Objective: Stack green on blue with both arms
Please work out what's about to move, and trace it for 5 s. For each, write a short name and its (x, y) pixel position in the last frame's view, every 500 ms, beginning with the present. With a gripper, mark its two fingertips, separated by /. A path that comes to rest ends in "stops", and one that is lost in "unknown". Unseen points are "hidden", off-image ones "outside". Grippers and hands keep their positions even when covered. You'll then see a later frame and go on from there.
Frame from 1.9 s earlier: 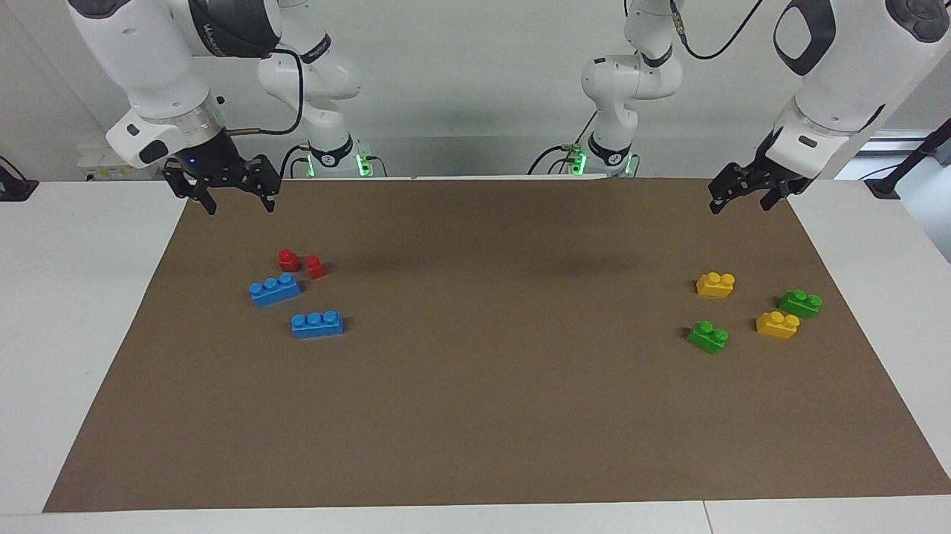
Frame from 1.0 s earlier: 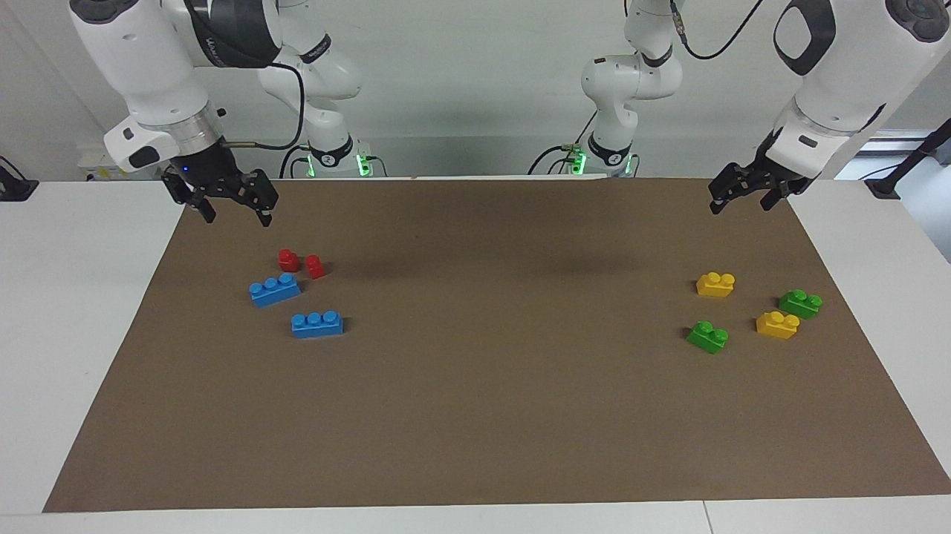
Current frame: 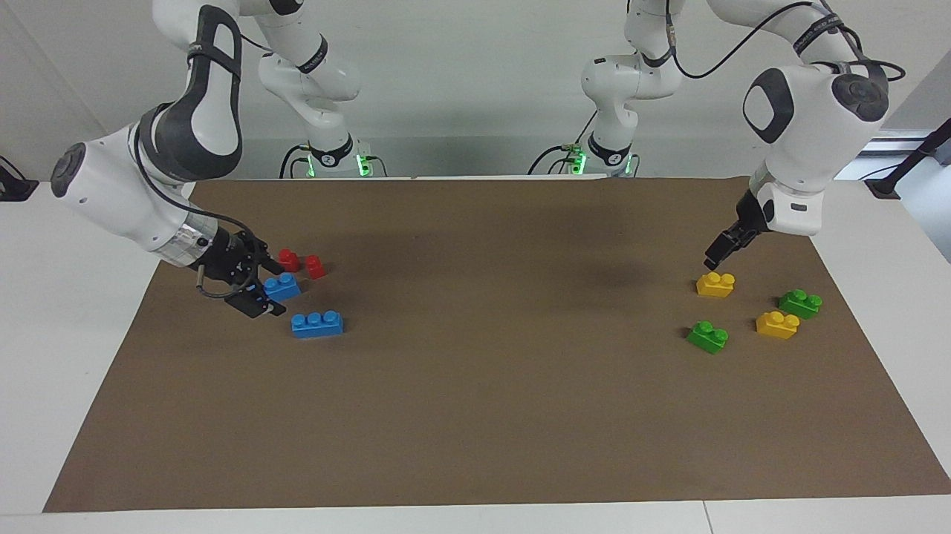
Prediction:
long blue brick: (316, 325) (316, 325) (317, 325) (318, 324) (316, 323) (340, 319) (457, 289) (513, 279) stops
green brick: (707, 337) (707, 337) (707, 337) (706, 337) (706, 337) (706, 338) (691, 319) (671, 283) (612, 261) (543, 260) (531, 264)
robot's left gripper: (714, 264)/(743, 243) (719, 308)/(740, 282) (721, 338)/(736, 309) (721, 352)/(729, 321) (717, 353)/(724, 325) (719, 348)/(721, 337) (706, 339)/(708, 327) (679, 284)/(679, 271) (607, 267)/(605, 254) (557, 271)/(554, 259) (543, 272)/(541, 261)
robot's right gripper: (282, 273)/(282, 310) (293, 287)/(291, 325) (299, 302)/(297, 339) (306, 307)/(306, 338) (305, 320)/(307, 332) (350, 308)/(351, 322) (450, 278)/(451, 293) (509, 272)/(509, 284) stops

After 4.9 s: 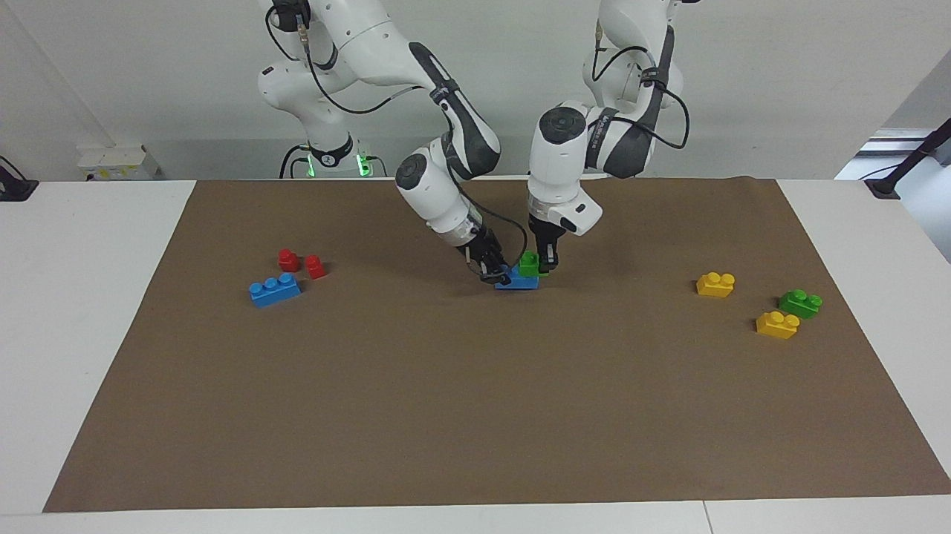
robot's left gripper: (545, 273)/(543, 261) (539, 272)/(537, 260) (535, 272)/(533, 261) (535, 274)/(533, 263) (535, 277)/(533, 264) (562, 276)/(558, 246) (628, 278)/(628, 247) (697, 265)/(716, 238) (710, 245)/(750, 233) (718, 209)/(766, 203) (710, 207)/(758, 203)
robot's right gripper: (508, 272)/(508, 283) (506, 273)/(507, 284) (506, 273)/(507, 284) (506, 273)/(507, 284) (506, 272)/(507, 284) (501, 265)/(501, 294) (455, 275)/(452, 310) (356, 265)/(361, 300) (284, 251)/(313, 267) (236, 197)/(286, 195) (230, 204)/(285, 199)

